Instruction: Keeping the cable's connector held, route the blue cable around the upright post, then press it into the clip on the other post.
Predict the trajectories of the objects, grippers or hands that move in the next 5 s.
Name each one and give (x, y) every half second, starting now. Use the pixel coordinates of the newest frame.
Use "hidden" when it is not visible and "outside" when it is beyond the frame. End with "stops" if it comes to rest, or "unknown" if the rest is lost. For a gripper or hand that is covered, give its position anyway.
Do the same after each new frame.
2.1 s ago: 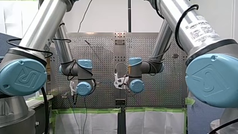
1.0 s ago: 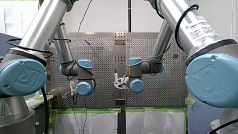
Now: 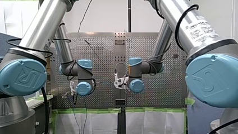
blue cable: (86, 105) (85, 106) (84, 107) (83, 108) (83, 109) (83, 108) (83, 103) (84, 98) (84, 92) (81, 87) (77, 84)
robot's left gripper: (93, 82) (93, 82) (92, 86) (92, 89) (92, 89) (92, 88) (92, 81) (90, 70) (89, 55) (86, 40) (82, 28)
robot's right gripper: (128, 79) (128, 79) (128, 79) (128, 79) (127, 91) (127, 93) (121, 80) (118, 62) (116, 46) (115, 45) (113, 38)

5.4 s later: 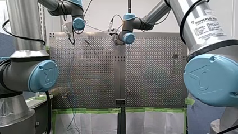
blue cable: (73, 82) (70, 82) (63, 81) (66, 81) (69, 82) (72, 83) (89, 88) (94, 89) (94, 87) (90, 85) (89, 84)
robot's left gripper: (80, 24) (78, 30) (75, 40) (81, 47) (81, 49) (84, 56) stops
robot's right gripper: (114, 32) (115, 33) (115, 41) (114, 46) (115, 54) (116, 59) (117, 71) (117, 82) (119, 89) (121, 101) (124, 110)

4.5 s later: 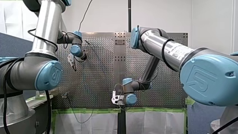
blue cable: (90, 85) (89, 84) (91, 83) (93, 82) (94, 80) (95, 78) stops
robot's left gripper: (86, 57) (85, 57) (85, 57) (85, 57) (85, 57) (84, 57) (83, 57) (83, 57) (83, 58) (86, 59) (84, 63)
robot's right gripper: (121, 101) (124, 110) (129, 113) (134, 119) (138, 109) (139, 100) (142, 101) (145, 103) (146, 98) stops

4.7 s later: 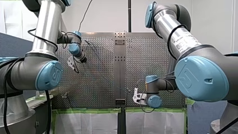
robot's left gripper: (85, 60) (83, 62) (82, 60) (79, 57) (78, 54) (80, 49) (78, 42) (81, 38) (79, 37) (81, 34) (78, 35)

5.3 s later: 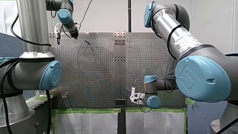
robot's left gripper: (77, 35) (78, 35) (82, 34) (90, 30) (97, 33) (104, 40) (104, 46) (101, 47) (99, 52) (97, 56) (96, 61)

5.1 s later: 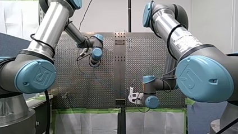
robot's left gripper: (96, 61) (95, 66) (93, 71) (95, 77) (99, 81) (102, 87) (108, 88) (110, 94) (113, 95) (112, 94) (113, 88)

